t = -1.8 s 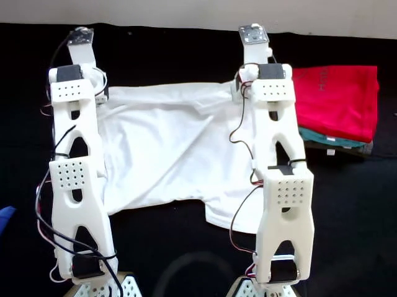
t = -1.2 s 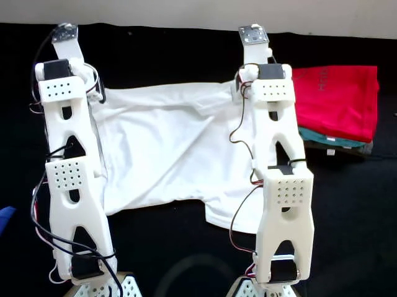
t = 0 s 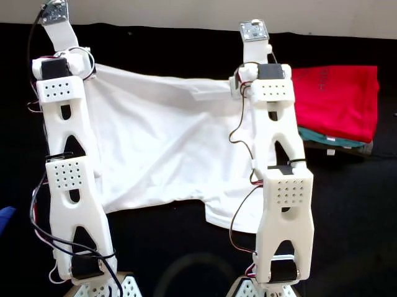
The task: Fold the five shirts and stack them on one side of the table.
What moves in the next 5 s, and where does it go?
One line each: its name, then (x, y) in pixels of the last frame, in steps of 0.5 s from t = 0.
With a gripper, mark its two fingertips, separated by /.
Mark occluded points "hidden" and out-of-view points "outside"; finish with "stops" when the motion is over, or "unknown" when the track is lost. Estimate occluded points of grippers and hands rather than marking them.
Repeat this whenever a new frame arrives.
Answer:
white printed T-shirt: (181, 144) (181, 141) (181, 139) (178, 135) (177, 139) (177, 146) (178, 150) (179, 154) (180, 157) stops
left gripper: (90, 75)/(93, 74) (91, 76)/(94, 75) (86, 72)/(89, 71) (86, 68)/(89, 67) (84, 85)/(87, 83) (72, 106)/(75, 105) (70, 127)/(73, 126) (76, 151)/(80, 150) (82, 175)/(87, 174) (83, 168)/(88, 167) (81, 154)/(87, 153)
right gripper: (236, 97)/(240, 97) (239, 85)/(243, 85) (242, 81)/(246, 81) (242, 84)/(246, 84) (240, 94)/(244, 94) (243, 102)/(247, 102) (246, 125)/(250, 125) (246, 162)/(250, 161) (246, 198)/(250, 198) (244, 188)/(250, 187) (242, 167)/(250, 166)

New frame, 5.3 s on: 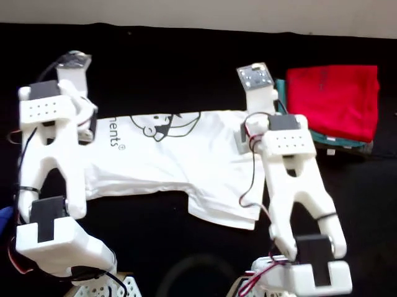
white printed T-shirt: (181, 158) (181, 158) (178, 158) (178, 158) (177, 156) (176, 151) stops
left gripper: (81, 146)/(87, 144) (94, 185)/(100, 184) (72, 178)/(77, 177) (86, 145)/(91, 144) (84, 129)/(89, 128) (81, 113)/(86, 112) (78, 124)/(83, 123) (80, 149)/(85, 148) (81, 174)/(86, 173) (83, 179)/(88, 178) (85, 180)/(90, 178)
right gripper: (241, 154)/(249, 153) (233, 147)/(242, 145) (238, 142)/(246, 141) (237, 130)/(245, 129) (241, 131)/(248, 130) (246, 116)/(253, 115) (237, 121)/(244, 120) (225, 141)/(233, 139) (213, 161)/(222, 158) (202, 191)/(215, 184) (203, 210)/(218, 200)

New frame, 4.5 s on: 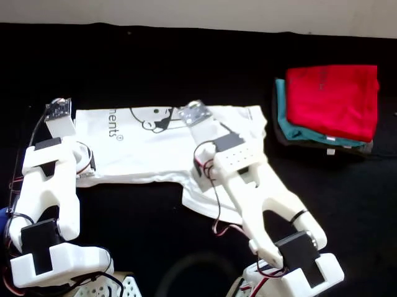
white printed T-shirt: (176, 151) (176, 151) (176, 151) (176, 151) (176, 151) (176, 152) (176, 152) (176, 152) (176, 151) (174, 148) (168, 142)
right gripper: (202, 191)/(215, 184) (203, 210)/(218, 200) (198, 207)/(212, 197) (205, 198)/(219, 189) (205, 209)/(219, 200) (207, 222)/(220, 211) (209, 227)/(218, 219) (208, 231)/(213, 227) (210, 223)/(213, 220) (215, 200)/(219, 197) (211, 153)/(215, 151)

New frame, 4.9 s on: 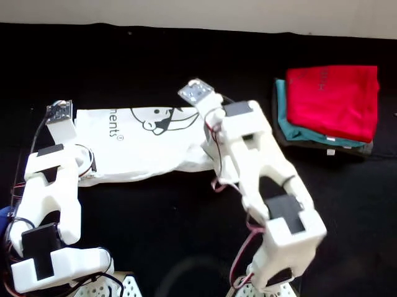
white printed T-shirt: (169, 142) (167, 140) (167, 140) (167, 140) (167, 140) (167, 141) (166, 142) (166, 142) (166, 142) (164, 142) (148, 144)
left gripper: (85, 180)/(90, 178) (85, 180)/(90, 178) (85, 180)/(90, 178) (85, 180)/(90, 178) (85, 180)/(90, 178) (85, 180)/(90, 178) (85, 180)/(90, 178) (77, 171)/(87, 167) (71, 162)/(90, 155) (78, 161)/(92, 158) (69, 158)/(74, 156)
right gripper: (212, 158)/(216, 156) (208, 133)/(212, 131) (215, 112)/(225, 109) (191, 131)/(201, 126) (171, 144)/(181, 139) (157, 161)/(166, 155) (156, 142)/(166, 136) (174, 116)/(184, 112) (204, 126)/(215, 123) (230, 169)/(244, 166) (242, 192)/(256, 190)

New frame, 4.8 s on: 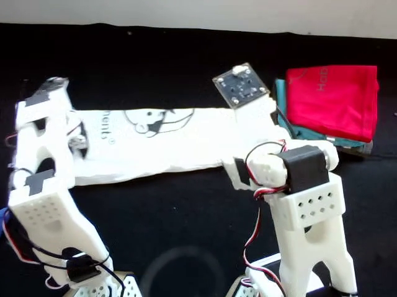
white printed T-shirt: (159, 142) (131, 146) (145, 143) (166, 139) (173, 137) stops
left gripper: (79, 160)/(84, 158) (55, 155)/(58, 153) (113, 142)/(116, 141) (181, 127)/(185, 128) (206, 127)/(209, 128) (193, 118)/(197, 118) (192, 119)/(197, 119) (195, 123)/(201, 123) (135, 144)/(143, 143) (76, 165)/(85, 162) (73, 160)/(82, 156)
right gripper: (237, 189)/(251, 186) (250, 198)/(262, 196) (257, 218)/(268, 218) (261, 231)/(270, 232) (261, 231)/(270, 232) (261, 231)/(270, 232) (261, 230)/(271, 231) (261, 230)/(271, 231) (228, 179)/(242, 179) (194, 128)/(213, 128) (188, 133)/(208, 134)

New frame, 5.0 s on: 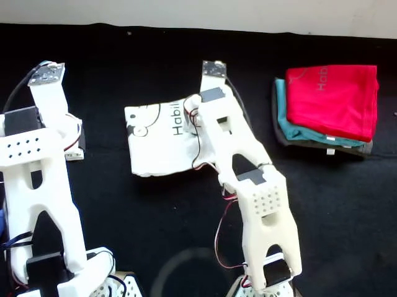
white printed T-shirt: (176, 136) (177, 134) (177, 134) (177, 135) (177, 134) (177, 133) (195, 123) (233, 106) (292, 86) (312, 92) (325, 97)
left gripper: (73, 160)/(82, 156) (64, 162)/(73, 158) (60, 163)/(69, 158) (59, 159)/(68, 154) (59, 155)/(67, 151) (58, 153)/(66, 149) (58, 153)/(66, 148) (58, 153)/(66, 148) (58, 153)/(66, 149) (59, 157)/(67, 152) (60, 158)/(68, 154)
right gripper: (188, 133)/(208, 134) (193, 130)/(205, 131) (193, 129)/(204, 129) (185, 122)/(201, 123) (181, 123)/(196, 124) (182, 131)/(190, 132) (201, 122)/(206, 122) (238, 102)/(243, 102) (295, 86)/(300, 87) (324, 93)/(329, 93) (343, 97)/(350, 97)

